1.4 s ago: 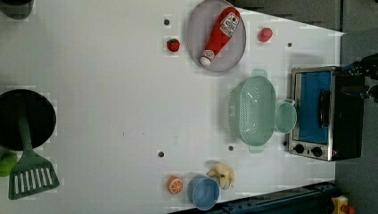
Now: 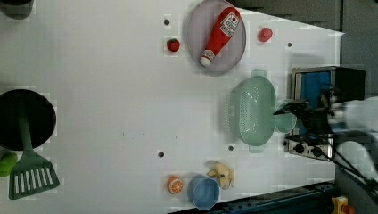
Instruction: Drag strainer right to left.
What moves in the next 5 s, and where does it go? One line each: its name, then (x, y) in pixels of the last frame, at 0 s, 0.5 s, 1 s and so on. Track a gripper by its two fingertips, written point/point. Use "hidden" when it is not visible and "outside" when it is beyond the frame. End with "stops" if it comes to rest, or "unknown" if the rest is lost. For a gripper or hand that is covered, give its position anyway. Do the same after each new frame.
green strainer: (252, 111) (252, 111) (251, 111) (245, 111) (230, 111) (215, 111) (201, 111) (187, 112) (172, 109) (158, 111) (147, 113)
robot gripper: (273, 113)/(286, 137) (254, 102)/(261, 125) (246, 102)/(248, 124) (234, 102)/(234, 124) (217, 102)/(218, 127) (200, 102)/(202, 129) (186, 98)/(186, 127) (172, 95)/(170, 125) (154, 93)/(154, 124) (135, 98)/(137, 128) (126, 99)/(130, 131)

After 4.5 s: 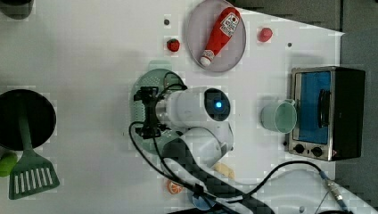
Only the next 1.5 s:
green strainer: (158, 111) (147, 113) stops
robot gripper: (136, 98)/(138, 128) (124, 100)/(127, 132) (184, 81)/(191, 114) (243, 63)/(254, 96)

